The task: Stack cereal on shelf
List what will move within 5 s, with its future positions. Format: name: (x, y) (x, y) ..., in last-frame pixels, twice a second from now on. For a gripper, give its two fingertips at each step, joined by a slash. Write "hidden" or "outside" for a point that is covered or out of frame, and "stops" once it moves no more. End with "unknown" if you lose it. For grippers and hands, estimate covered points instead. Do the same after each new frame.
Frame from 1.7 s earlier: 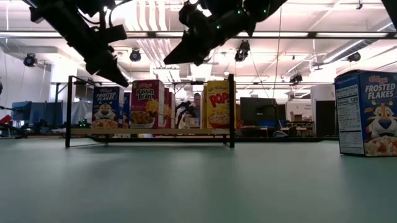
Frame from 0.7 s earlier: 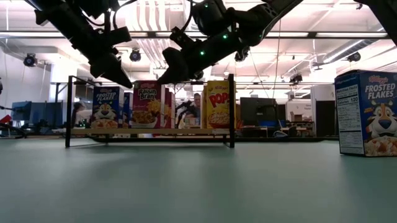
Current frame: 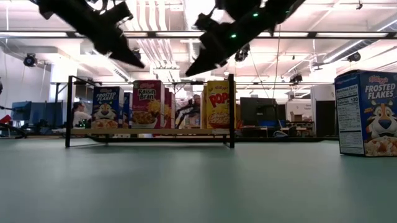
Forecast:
robot's left gripper: (141, 69)/(141, 69) (160, 51)/(160, 51) (155, 80)/(155, 81) (156, 90)/(156, 91) (157, 90)/(154, 92) (155, 91)/(152, 93) (156, 90)/(151, 94) (162, 74)/(159, 75) (172, 41)/(171, 32) (167, 22)/(164, 7) (166, 25)/(159, 6)
robot's right gripper: (184, 76)/(184, 76) (212, 62)/(212, 62) (218, 54)/(218, 54) (218, 54)/(218, 54) (218, 54)/(218, 54) (218, 54)/(218, 54) (218, 54)/(218, 54) (218, 54)/(218, 54) (218, 54)/(218, 54) (222, 45)/(222, 45) (215, 10)/(215, 10)

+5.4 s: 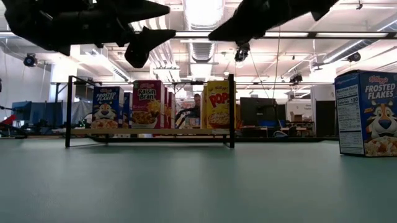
blue Frosted Flakes cereal box: (370, 113) (370, 113) (370, 113) (370, 113) (370, 113) (343, 98) (317, 82) (279, 63) (209, 49) (200, 73) (197, 71)
robot's left gripper: (172, 32)/(165, 12) (179, 33)/(173, 14) (180, 28)/(174, 10) (180, 29)/(174, 11) (180, 28)/(175, 9) (176, 9)/outside outside outside (148, 12)/outside (173, 50)/(171, 40) (190, 67)/(192, 62)
robot's right gripper: (208, 34)/(208, 34) (205, 38)/(205, 38) (213, 54)/(213, 54) (254, 58)/(254, 58) (332, 49)/(326, 54) outside/(360, 78) (380, 91)/(355, 96) (263, 24)/(260, 28) (214, 30)/(213, 31) (202, 59)/(202, 59) (201, 57)/(200, 58)

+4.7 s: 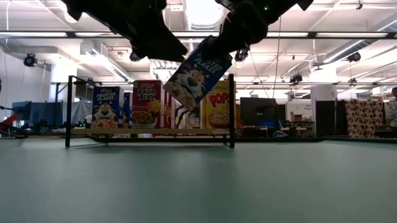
blue Frosted Flakes cereal box: (197, 73) (196, 70) (178, 49) (160, 28) (144, 12) (132, 4) (130, 2) (138, 3) (145, 3) (150, 3) (153, 2)
robot's left gripper: (180, 59)/(182, 52) (191, 71)/(194, 67) (190, 70)/(191, 68) (177, 50)/(177, 47) (142, 9)/(137, 2) (129, 1)/outside (127, 4)/outside (138, 4)/outside outside outside outside
robot's right gripper: (201, 59)/(201, 59) (200, 54)/(199, 55) (198, 44)/(197, 48) outside/(207, 6) (227, 4)/(219, 12) (197, 4)/(194, 12) (179, 3)/(179, 9) (176, 1)/(172, 11) (169, 4)/(168, 15) (170, 2)/(169, 12) outside/(173, 7)

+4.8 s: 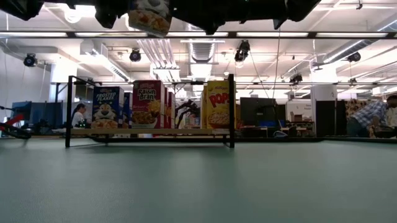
blue Frosted Flakes cereal box: (153, 2) (154, 2) (155, 1) (156, 0) (156, 0) (154, 0) (156, 0) (165, 9) (183, 30) (194, 43) (196, 47)
robot's left gripper: outside outside outside outside outside outside outside (148, 6)/outside (147, 12)/outside (151, 20)/(153, 3) (170, 9)/outside
robot's right gripper: (170, 2)/(171, 12) outside/(172, 3) outside/(169, 3) outside outside outside outside (169, 9)/(168, 14) (187, 36)/(186, 39) (201, 52)/(199, 54) (203, 54)/(200, 56)

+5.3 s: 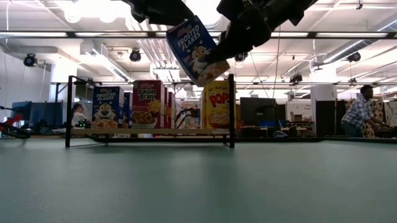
blue Frosted Flakes cereal box: (198, 51) (197, 50) (197, 50) (195, 49) (189, 48) (144, 35) (107, 42) (98, 76) (102, 101) stops
robot's left gripper: (184, 24)/(189, 17) (179, 29)/(185, 25) (183, 36)/(188, 33) (185, 38)/(189, 36) (179, 38)/(182, 36) (148, 30)/(148, 25) (104, 24)/(101, 21) (103, 59)/(101, 61) (106, 82)/(103, 85) (107, 85)/(103, 88) (106, 86)/(102, 90)
robot's right gripper: (204, 57)/(202, 59) (204, 58)/(202, 60) (204, 58)/(202, 60) (204, 57)/(202, 60) (210, 43)/(207, 49) (220, 44)/(216, 51) stops

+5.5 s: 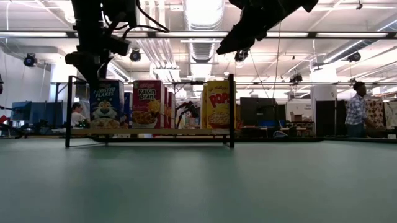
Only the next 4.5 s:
blue Frosted Flakes cereal box: (107, 104) (108, 105) (109, 105) (109, 105) (107, 105) (100, 105) stops
robot's left gripper: (102, 84)/(96, 89) (116, 62)/(114, 65) (124, 63)/(130, 65) (123, 74)/(124, 75) (120, 81)/(122, 82) (114, 82)/(115, 83) (114, 72)/(115, 73) (127, 52)/(128, 52) (128, 23)/(127, 22) (120, 26)/(121, 26)

